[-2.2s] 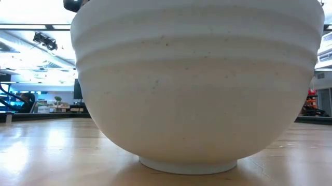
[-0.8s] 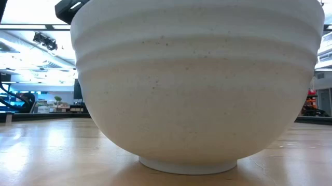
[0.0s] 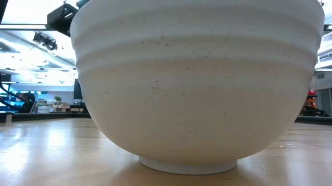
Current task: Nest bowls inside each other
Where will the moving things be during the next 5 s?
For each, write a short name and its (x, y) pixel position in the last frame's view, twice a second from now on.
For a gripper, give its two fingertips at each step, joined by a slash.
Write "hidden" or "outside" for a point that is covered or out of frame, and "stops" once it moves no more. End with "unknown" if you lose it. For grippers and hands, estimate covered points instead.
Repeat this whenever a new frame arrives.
white ribbed bowl: (197, 82) (197, 82) (208, 81) (226, 71) (227, 31) (190, 4) (190, 25) (188, 46) (187, 59) (194, 65) (199, 69)
white bowl: hidden hidden hidden hidden hidden (184, 81) (184, 81) (184, 81) (185, 81) (197, 75) (202, 74)
black bowl: hidden hidden hidden hidden (184, 89) (184, 89) (184, 89) (184, 89) (185, 88) (197, 85) (203, 84)
black bowl: hidden hidden hidden hidden (184, 97) (184, 97) (184, 97) (184, 97) (184, 97) (197, 95) (203, 94)
black bowl: hidden hidden hidden hidden (184, 106) (184, 106) (184, 106) (184, 106) (184, 106) (197, 106) (203, 106)
left gripper: (122, 73)/(171, 60) (122, 85)/(171, 72) (131, 102)/(165, 93) (144, 101)/(154, 97) (155, 60)/(163, 57) (160, 15)/(165, 12) (164, 42)/(169, 40) (163, 55)/(169, 54) (165, 65)/(170, 64) (171, 74)/(176, 72) (173, 71)/(182, 69)

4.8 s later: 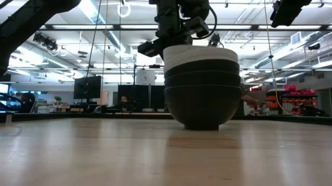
left gripper: (173, 74)/(181, 72) (172, 67)/(185, 64) (169, 52)/(180, 47) (175, 49)/(180, 46) (175, 56)/(179, 55) (175, 64)/(179, 63) (176, 64)/(181, 63) (179, 63)/(185, 61) (182, 61)/(188, 59) (185, 55)/(191, 52) (181, 40)/(186, 38)

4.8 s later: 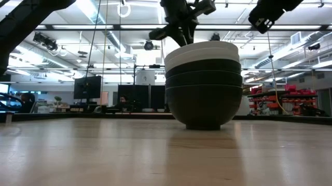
left gripper: (187, 51)/(192, 48) (172, 24)/(176, 22) outside outside outside outside outside outside outside outside outside

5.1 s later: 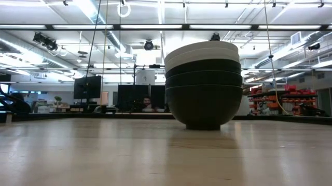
left gripper: outside outside outside outside outside (56, 10)/(59, 13) (63, 26)/(66, 29) (70, 38)/(72, 41) stops

